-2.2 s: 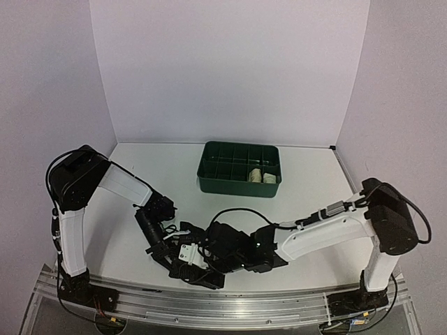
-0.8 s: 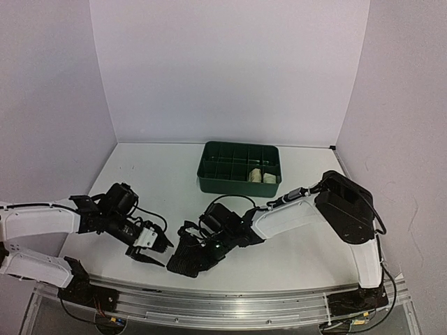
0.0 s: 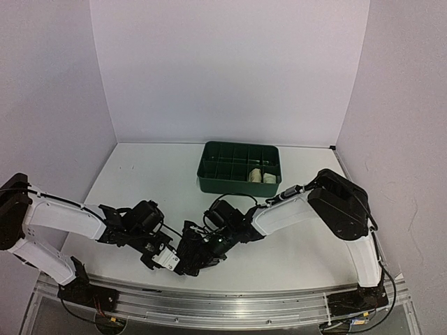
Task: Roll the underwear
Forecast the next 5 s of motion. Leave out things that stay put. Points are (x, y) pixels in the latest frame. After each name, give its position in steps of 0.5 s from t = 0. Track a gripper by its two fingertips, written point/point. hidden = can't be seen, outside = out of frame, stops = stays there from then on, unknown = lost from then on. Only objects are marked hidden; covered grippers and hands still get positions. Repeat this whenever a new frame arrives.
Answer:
robot's left gripper: (180, 260)/(177, 265) (184, 262)/(181, 266) (184, 261)/(182, 264) (183, 261)/(182, 263) (181, 260)/(178, 265) (160, 242)/(156, 258) (178, 250)/(169, 268) (180, 250)/(176, 259) (183, 251)/(181, 255) (187, 252)/(186, 255) (188, 252)/(187, 254)
robot's right gripper: (191, 269)/(192, 269) (196, 265)/(205, 261) (199, 275)/(204, 257) (193, 275)/(193, 256) (192, 265)/(192, 263) (187, 264)/(188, 263) (187, 262)/(188, 261) (188, 261)/(189, 261) (191, 257)/(197, 254) (214, 254)/(220, 245) (189, 264)/(191, 244)

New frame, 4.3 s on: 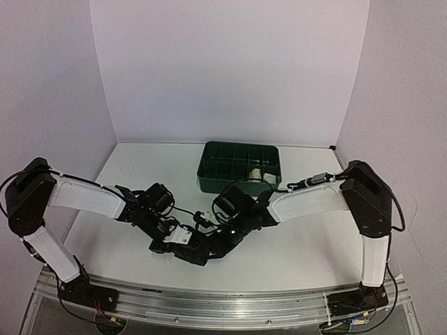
black striped underwear: (193, 248) (189, 247) (187, 246) (189, 247) (191, 248) (193, 249) (195, 249) (191, 248) (184, 244) (187, 246) (192, 247)
robot's left gripper: (185, 252)/(183, 255) (188, 250)/(186, 253) (188, 253)/(187, 255) (177, 246)/(174, 253) (179, 236)/(173, 252) (186, 242)/(178, 256) (184, 247)/(182, 250) (184, 247)/(183, 249) (186, 248)/(185, 249) (186, 251)/(186, 251) (183, 243)/(182, 244)
robot's right gripper: (203, 257)/(211, 252) (202, 267)/(207, 250) (193, 263)/(194, 246) (194, 262)/(195, 258) (191, 259)/(193, 257) (191, 257)/(193, 257) (191, 256)/(196, 254) (201, 263)/(207, 243) (189, 263)/(191, 238) (195, 259)/(198, 244) (196, 255)/(200, 248)

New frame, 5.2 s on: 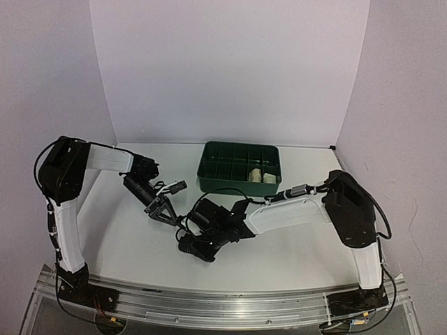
black striped underwear: (194, 246) (195, 244) (216, 199) (240, 170) (238, 175) stops
robot's left gripper: (177, 221)/(177, 224) (170, 231)/(172, 236) (173, 217)/(175, 222) (172, 214)/(175, 219) (170, 216)/(173, 221) (169, 215)/(172, 221) (176, 197)/(181, 202) (184, 164)/(194, 165) (194, 173)/(202, 173) (197, 175)/(201, 175) (197, 175)/(201, 175)
robot's right gripper: (196, 253)/(201, 247) (195, 251)/(201, 248) (217, 218)/(224, 217) (246, 152)/(253, 152) (247, 163)/(254, 162) (239, 171)/(246, 170) (235, 176)/(242, 176) (235, 178)/(241, 179) (234, 178)/(241, 179) (230, 174)/(245, 173) (236, 172)/(243, 171)

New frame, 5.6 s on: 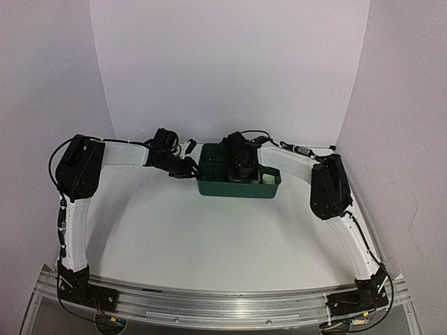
black striped underwear: (237, 177) (238, 177) (238, 177) (238, 177) (237, 177) (236, 179) (236, 187) (235, 194) (235, 194) (236, 194) (238, 188)
green divided organizer box: (239, 171) (240, 171) (240, 171) (239, 171) (238, 171) (238, 173) (239, 181) (239, 189) (240, 189) (240, 189) (238, 183)
cream rolled cloth: (254, 177) (254, 177) (254, 177) (254, 178) (253, 177) (252, 180) (252, 191) (252, 201) (252, 202) (253, 201) (255, 191)
white rolled cloth: (269, 179) (269, 179) (269, 179) (269, 179) (268, 178) (267, 182) (266, 194) (266, 206) (267, 207) (267, 207) (270, 193)
robot's left gripper: (197, 175)/(201, 175) (198, 176)/(202, 175) (198, 176)/(202, 175) (197, 176)/(201, 176) (197, 176)/(201, 176) (196, 176)/(201, 176) (198, 176)/(201, 176) (194, 180)/(195, 180) (194, 181)/(195, 181) (194, 183)/(195, 182) (195, 188)/(198, 187)
robot's right gripper: (239, 181)/(241, 181) (234, 179)/(244, 178) (234, 159)/(246, 158) (237, 166)/(237, 166) (234, 175)/(234, 175) (234, 171)/(234, 171) (236, 159)/(236, 159) (234, 171)/(234, 171) (254, 179)/(267, 182) (252, 177)/(260, 180) (249, 171)/(249, 171)

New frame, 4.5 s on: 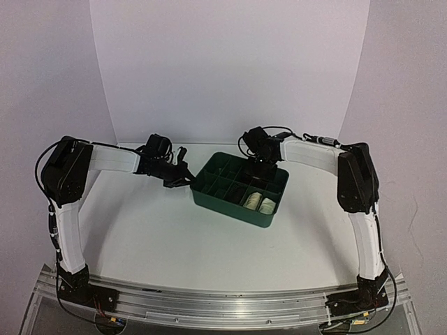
cream rolled cloth: (253, 201) (255, 191) (254, 188) stops
white rolled cloth: (267, 207) (270, 193) (270, 190) stops
robot's left gripper: (194, 183)/(195, 182) (195, 188)/(198, 187) (195, 189)/(198, 188) stops
robot's right gripper: (252, 177)/(260, 180) (249, 171)/(249, 171) (246, 168)/(247, 169) (240, 165)/(249, 166) (242, 153)/(242, 153) (237, 179)/(237, 179) (233, 182)/(233, 182) (228, 178)/(228, 178) (230, 175)/(230, 175) (234, 173)/(234, 173) (232, 180)/(232, 180)

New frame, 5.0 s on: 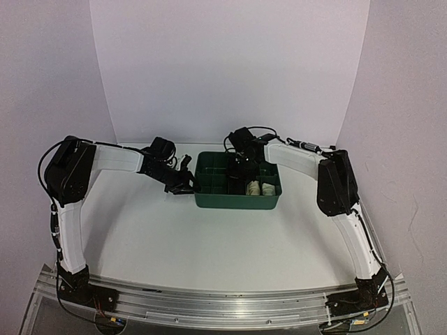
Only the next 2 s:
robot's left gripper: (194, 192)/(200, 189) (194, 192)/(200, 189) (194, 191)/(200, 189) (193, 190)/(200, 188) (181, 178)/(191, 175)
robot's right gripper: (232, 180)/(232, 180) (232, 185)/(232, 185) (232, 176)/(232, 176) (257, 138)/(257, 138) (321, 164)/(326, 165)

